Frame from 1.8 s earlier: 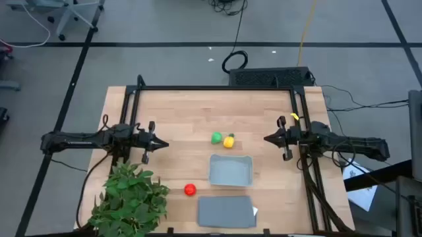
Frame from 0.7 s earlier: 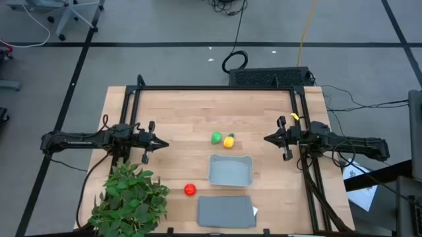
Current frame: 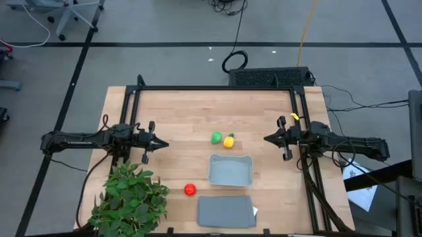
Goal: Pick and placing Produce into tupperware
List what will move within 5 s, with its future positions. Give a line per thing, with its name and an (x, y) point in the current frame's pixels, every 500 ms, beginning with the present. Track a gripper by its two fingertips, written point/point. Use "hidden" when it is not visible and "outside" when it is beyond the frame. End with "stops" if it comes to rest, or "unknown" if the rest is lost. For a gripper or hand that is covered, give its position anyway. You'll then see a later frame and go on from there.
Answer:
robot's left gripper: (169, 145)/(169, 146) (169, 145)/(169, 146) (169, 145)/(169, 146) (169, 145)/(169, 146) (169, 145)/(169, 146) (169, 145)/(169, 146) (169, 143)/(168, 144) (165, 138)/(164, 139) (170, 135)/(170, 136) (179, 137)/(179, 138) (183, 138)/(183, 139)

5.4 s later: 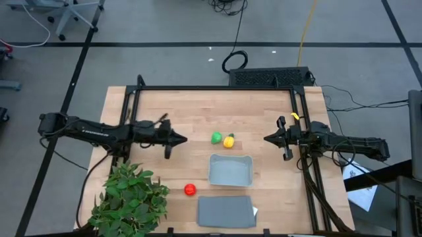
robot's left gripper: (188, 140)/(188, 141) (200, 146)/(200, 147) (205, 162)/(205, 163) (204, 159)/(205, 160) (196, 165)/(196, 165) (198, 166)/(198, 167) (197, 180)/(197, 181) (195, 179)/(196, 180) (193, 175)/(198, 187) (193, 176)/(196, 192) (195, 178)/(194, 195)

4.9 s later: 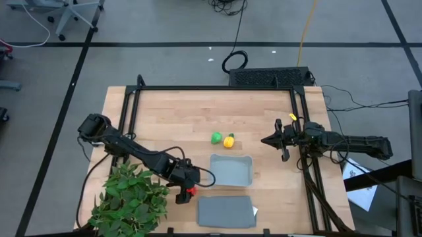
red toy tomato: (190, 190) (190, 190) (190, 190) (190, 190) hidden hidden hidden hidden (189, 174) (192, 167) (203, 161)
robot's left gripper: (195, 178)/(194, 196) (191, 178)/(190, 196) (192, 179)/(192, 197) (192, 179)/(192, 197) (193, 182)/(191, 200) (193, 183)/(191, 201) (193, 183)/(192, 197) (193, 184)/(191, 196) (192, 173)/(191, 184) (195, 161)/(195, 172) (200, 157)/(200, 169)

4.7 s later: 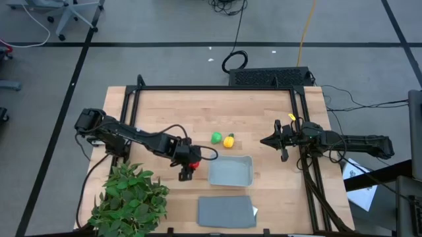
red toy tomato: (194, 163) (208, 160) (223, 157) (231, 157) (230, 164) (230, 164) (231, 162) (228, 168) (226, 170) stops
robot's left gripper: (195, 158)/(195, 170) (206, 155)/(207, 166) (222, 145)/(222, 157) (239, 152)/(237, 165) (235, 160)/(231, 172) (235, 158)/(230, 169) (237, 159)/(230, 169) (233, 166)/(226, 176) (231, 168)/(225, 177) stops

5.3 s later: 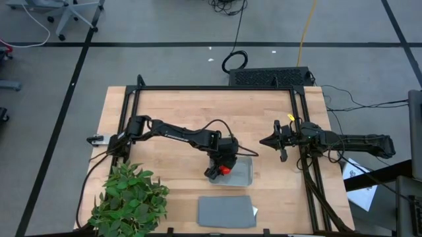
robot's left gripper: (230, 165)/(224, 175) (230, 165)/(223, 175) (229, 166)/(222, 175) (228, 165)/(222, 175) (228, 165)/(222, 175) (229, 165)/(223, 175) (229, 163)/(223, 174) (238, 153)/(234, 162) (232, 156)/(232, 156) (229, 149)/(229, 149) (229, 141)/(229, 141)

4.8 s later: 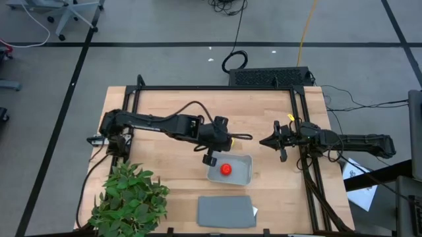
robot's left gripper: (229, 143)/(229, 143) (227, 136)/(227, 136) (210, 117)/(210, 117) (211, 120)/(211, 120) (196, 121)/(196, 121) (184, 122)/(184, 122) stops
robot's right gripper: (259, 143)/(259, 143) (259, 143)/(259, 143) (259, 142)/(259, 142) (260, 142)/(260, 142) (260, 140)/(260, 140) (261, 138)/(261, 138) (262, 137)/(262, 137) (262, 137)/(262, 137) (259, 139)/(259, 139) (253, 129)/(253, 129) (240, 126)/(240, 126)

